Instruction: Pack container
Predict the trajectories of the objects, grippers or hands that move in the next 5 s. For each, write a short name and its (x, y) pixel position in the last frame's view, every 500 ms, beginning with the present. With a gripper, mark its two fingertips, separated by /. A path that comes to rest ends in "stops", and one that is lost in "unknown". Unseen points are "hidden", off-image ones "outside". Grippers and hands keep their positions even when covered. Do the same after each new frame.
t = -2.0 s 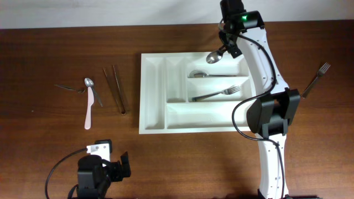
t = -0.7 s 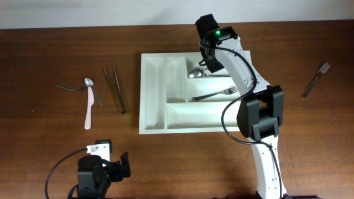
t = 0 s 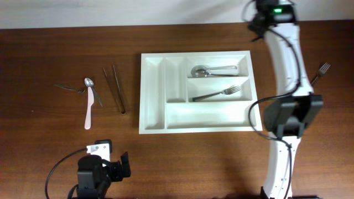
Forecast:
metal fork: (316, 80) hidden (316, 80) (316, 80) (316, 80) (317, 82) (312, 55) (295, 60) (286, 86) (287, 96) (287, 99)
robot's right gripper: (265, 27)/(280, 37) (292, 67)/(307, 75) (305, 60)/(316, 72) (312, 70)/(323, 83) (311, 80)/(321, 90) (315, 84)/(315, 84) (307, 63)/(307, 63) (288, 37)/(289, 37) (257, 43)/(257, 43) (278, 70)/(284, 72) (277, 94)/(289, 97)

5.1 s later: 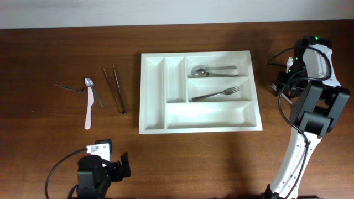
metal fork: (288, 99) (282, 102) (280, 93) (277, 81) (269, 75) (263, 64) (236, 69) (217, 77) (214, 85) (213, 90) (212, 92)
robot's right gripper: (276, 95)/(288, 98) (282, 96)/(282, 96) (282, 85)/(282, 85) (280, 69)/(280, 69) (271, 64)/(271, 64) (268, 54)/(268, 54) (243, 59)/(243, 59) (228, 73)/(228, 73) (223, 78)/(223, 78) (223, 81)/(225, 86) (248, 54)/(257, 59)

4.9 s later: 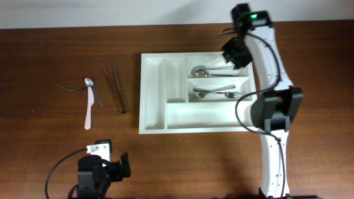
robot's left gripper: (99, 157)/(126, 154) (99, 157)/(126, 154) (99, 157)/(126, 154) (93, 119)/(121, 118) (98, 106)/(125, 105) (96, 87)/(124, 81) (117, 98)/(135, 88) (110, 104)/(126, 90) (113, 112)/(126, 100) (117, 111)/(120, 108) (115, 107)/(119, 105)
robot's right gripper: (229, 61)/(235, 67) (284, 54)/(309, 62) stops

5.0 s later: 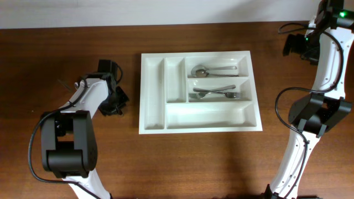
metal tongs: (113, 90) (116, 66) (155, 71) (200, 97) (219, 116) (215, 119) stops
robot's left gripper: (115, 108)/(119, 106) (111, 76)/(115, 75) (148, 83)/(152, 85) (188, 106)/(191, 110) (198, 117)/(199, 122) (196, 109)/(198, 122) (188, 71)/(196, 83) (106, 63)/(126, 60) (88, 97)/(105, 87) (63, 93)/(87, 90) (70, 95)/(92, 102)

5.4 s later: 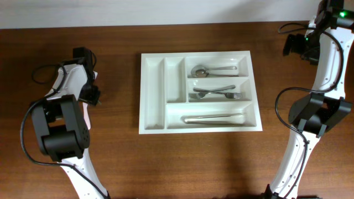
pink plastic knife: (86, 109) (86, 109) (86, 109) (86, 109) (86, 109) (87, 108) (88, 101) (90, 89) (134, 73) (167, 70) (176, 74)
robot's left gripper: (67, 96)/(89, 103) (73, 97)/(95, 101) (88, 109)/(107, 101) (74, 116)/(91, 106) (82, 116)/(96, 108) (90, 114)/(92, 113) (90, 118)/(92, 117) (81, 99)/(84, 98) (131, 78)/(133, 78) (173, 71)/(175, 71) (173, 78)/(175, 78)

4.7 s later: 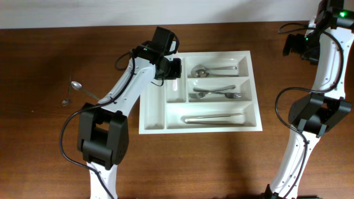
pink plastic knife: (175, 71) (177, 77) (179, 83) (175, 84) stops
robot's left gripper: (173, 73)/(175, 72) (178, 81)/(180, 81) (175, 83)/(184, 82) (150, 63)/(163, 61) (69, 73)/(81, 65) (65, 80)/(75, 73) (81, 87)/(91, 80) (79, 84)/(90, 76) (64, 79)/(75, 71) (71, 85)/(81, 76) (78, 81)/(82, 78)

